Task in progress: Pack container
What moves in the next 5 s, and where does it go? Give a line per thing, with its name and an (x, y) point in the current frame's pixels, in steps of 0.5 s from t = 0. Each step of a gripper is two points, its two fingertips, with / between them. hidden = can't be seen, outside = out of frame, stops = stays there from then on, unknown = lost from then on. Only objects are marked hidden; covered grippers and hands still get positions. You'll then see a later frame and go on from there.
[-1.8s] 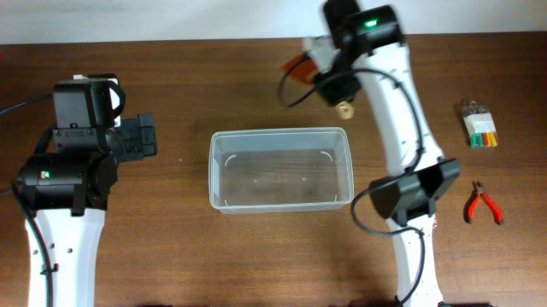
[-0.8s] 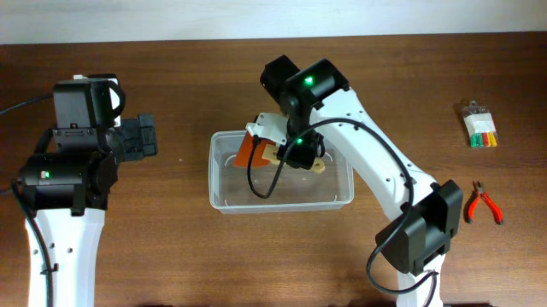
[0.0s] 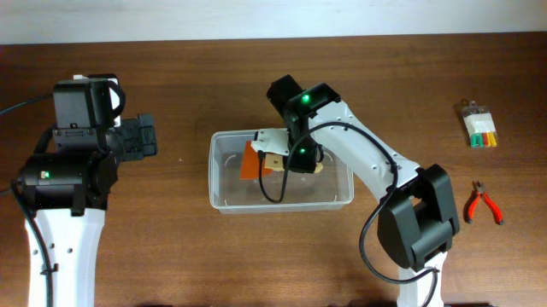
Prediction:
orange scraper with wooden handle: (277, 162) (281, 167) (281, 171) (283, 175) (285, 179) stops
robot's right gripper: (293, 169)/(293, 165) (297, 174)/(298, 171) (297, 177)/(298, 173) (295, 185)/(298, 165) (299, 179)/(308, 142) (362, 128)/(402, 111) (445, 138)/(493, 145) (440, 166)/(489, 168) (446, 176)/(493, 175) (431, 166)/(472, 166) (427, 176)/(470, 183)

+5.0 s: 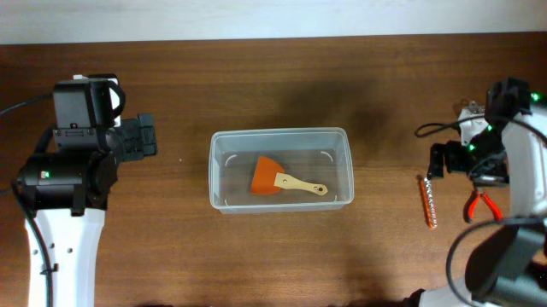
robot's right gripper: (427, 176)/(470, 183) (423, 198)/(467, 203) (415, 205)/(455, 207) (411, 201)/(449, 200) (408, 207)/(445, 205) (409, 203)/(446, 201) stops

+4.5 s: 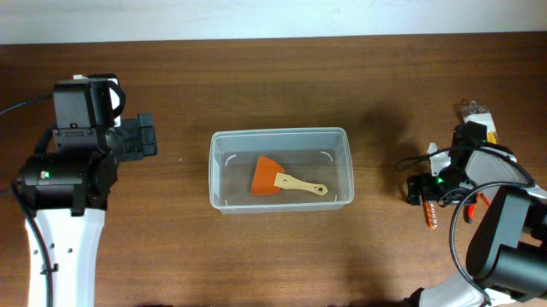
orange socket rail: (428, 202) (428, 202) (428, 202) (429, 202) (429, 202) (449, 175) (412, 144) (354, 139) (324, 147) (315, 148) (312, 154)
robot's right gripper: (408, 201)/(445, 201) (408, 199)/(445, 199) (414, 197)/(439, 197) (418, 199)/(435, 199) (424, 199)/(429, 199) (443, 168)/(447, 168) (419, 131)/(423, 130) (343, 137)/(345, 134) (315, 150)/(316, 146) (308, 150)/(308, 145) (305, 157)/(305, 152)

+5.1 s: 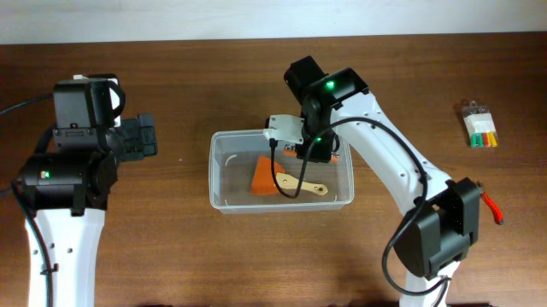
orange socket rail: (311, 155) (308, 161) (305, 163) (308, 165) (313, 168) stops
robot's right gripper: (303, 157)/(304, 153) (302, 168)/(302, 164) (297, 168)/(297, 164) (304, 161)/(305, 156) (302, 165)/(305, 156) (304, 169)/(314, 141) (354, 123)/(393, 100) (481, 151)/(537, 165) (469, 170)/(510, 189) (451, 186)/(488, 203) (451, 192)/(487, 211)

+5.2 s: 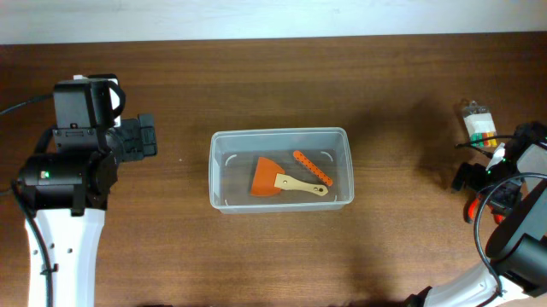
robot's right gripper: (452, 191)/(488, 210) (451, 192)/(488, 211) (451, 191)/(487, 210) (450, 191)/(487, 210) (444, 193)/(480, 211) (442, 192)/(479, 209) (441, 190)/(477, 208) (443, 191)/(479, 210) (453, 196)/(477, 210) (458, 198)/(472, 206) (462, 201)/(467, 204)

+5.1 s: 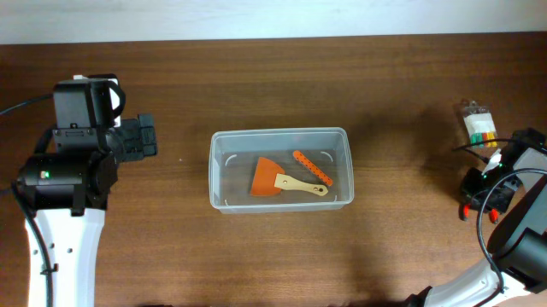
red-handled pliers: (480, 202) hidden hidden hidden hidden hidden (300, 188) stops
robot's right gripper: (462, 203)/(465, 206) (472, 184)/(475, 186) (412, 118)/(416, 117) (321, 143)/(324, 140) (308, 172)/(310, 168) (307, 183)/(309, 180) (301, 196)/(316, 171) (325, 108)/(364, 76) (492, 46)/outside (478, 71)/(523, 77) (479, 109)/(519, 115)

